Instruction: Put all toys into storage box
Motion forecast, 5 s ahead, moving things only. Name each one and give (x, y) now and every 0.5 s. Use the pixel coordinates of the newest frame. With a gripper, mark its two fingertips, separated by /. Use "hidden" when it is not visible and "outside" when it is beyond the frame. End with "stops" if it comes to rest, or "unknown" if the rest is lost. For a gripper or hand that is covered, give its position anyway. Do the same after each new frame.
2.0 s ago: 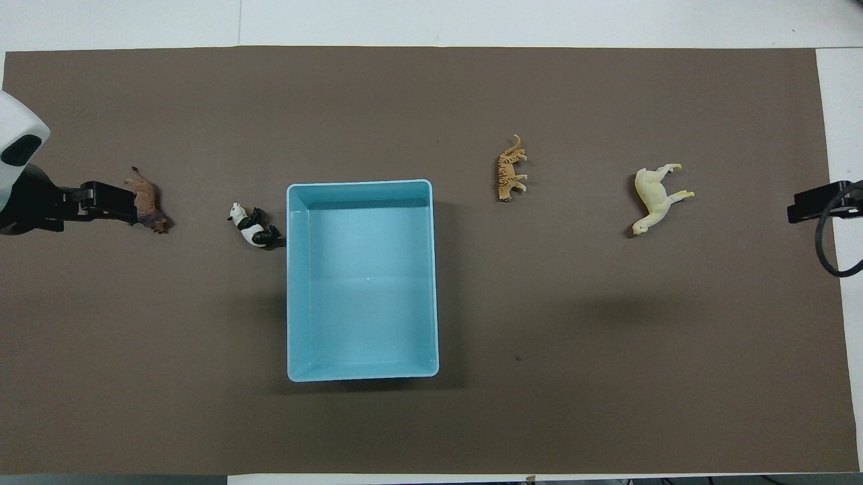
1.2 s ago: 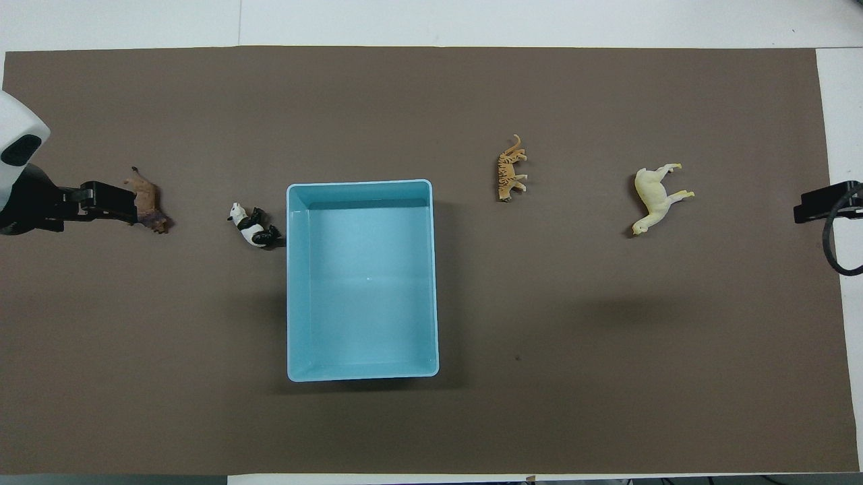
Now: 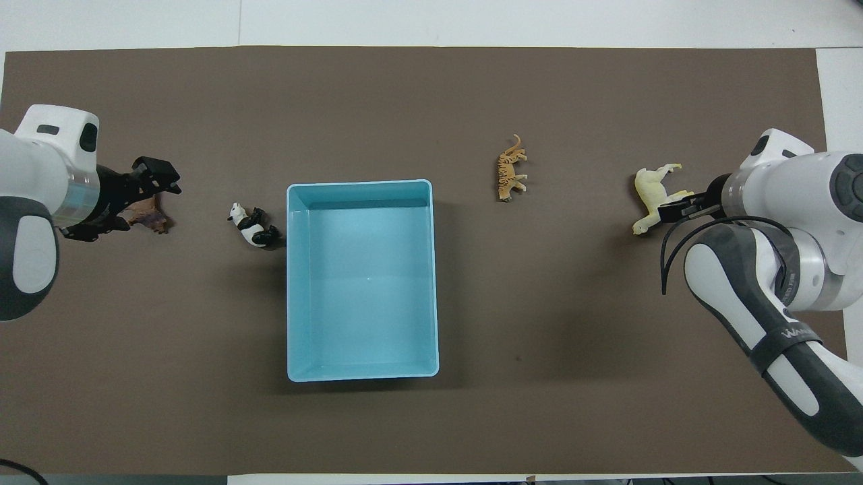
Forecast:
black and white toy panda: (254, 226) (254, 226) (254, 226) (254, 226) (254, 226) (253, 227) (245, 216) (225, 180) (261, 177) (329, 212) (333, 220)
cream toy horse: (657, 197) (657, 197) (658, 196) (660, 195) (669, 185) (699, 165) (735, 155) (744, 154) (747, 154) (724, 153) (629, 171)
robot's left gripper: (172, 186)/(126, 221) (203, 154)/(189, 202) (234, 179)/(221, 224) (238, 191)/(226, 235) (243, 191)/(230, 234) (247, 194)/(234, 235) (245, 207)/(240, 223) (227, 186)/(223, 202) (244, 155)/(238, 173) (323, 206)/(311, 228) (275, 168)/(243, 214)
robot's right gripper: (712, 193)/(664, 209) (695, 187)/(649, 203) (682, 185)/(638, 203) (672, 187)/(639, 201) (667, 182)/(647, 192) (709, 157)/(687, 167) (750, 151)/(725, 161) (758, 150)/(732, 161) (757, 150)/(732, 161) (750, 151)/(725, 161) (649, 159)/(621, 164)

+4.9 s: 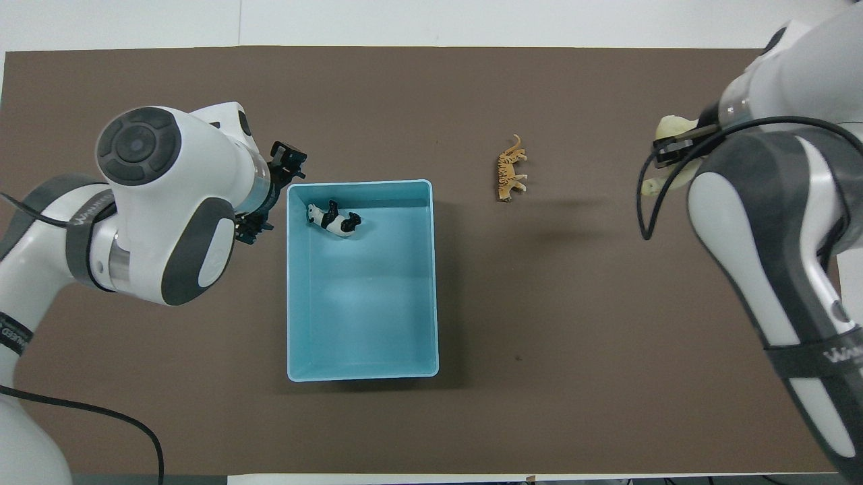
cream toy horse: (677, 152) (457, 237) hidden hidden hidden (372, 275) (372, 275) (372, 275) (375, 279) (376, 282) hidden
brown toy lion: hidden (147, 203) (147, 203) (147, 203) (147, 203) (144, 198) (222, 174) (306, 200) (331, 226) (344, 243) hidden
robot's left gripper: (297, 175)/(269, 222) (161, 169)/(115, 200) (150, 196)/(106, 220) (165, 197)/(132, 231) (164, 206)/(140, 233) (157, 207)/(143, 222) (234, 179)/(219, 197) (319, 197)/(304, 216) (349, 227)/(333, 245) (331, 213)/(292, 250) (177, 202)/(116, 225)
robot's right gripper: (688, 153)/(661, 160) (495, 219)/(467, 221) (399, 255)/(375, 257) (407, 253)/(359, 251) (523, 166)/(465, 160) (576, 148)/(522, 145) (542, 159)/(495, 154) (533, 172)/(487, 170) (515, 171)/(499, 170) (516, 167)/(499, 167) (429, 198)/(410, 194)

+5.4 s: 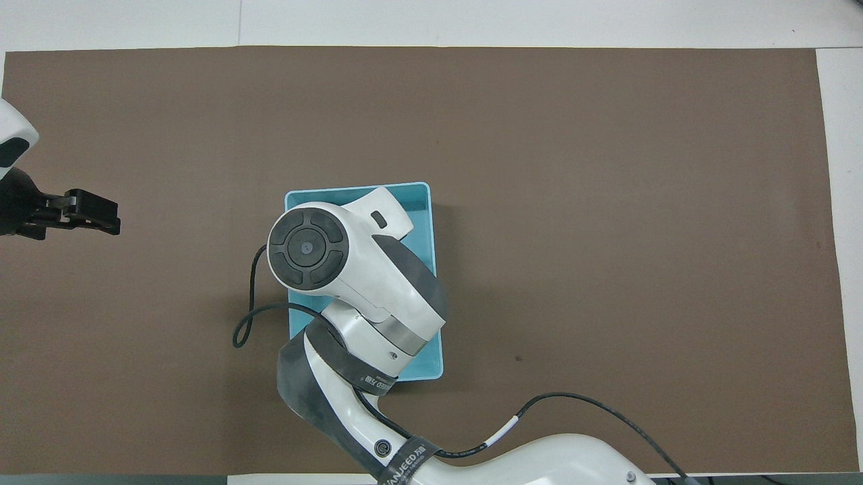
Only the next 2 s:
robot's right gripper: (370, 251)/(351, 248) (408, 240)/(354, 226) (591, 147)/(524, 148) (780, 133)/(707, 136) outside/(811, 190)

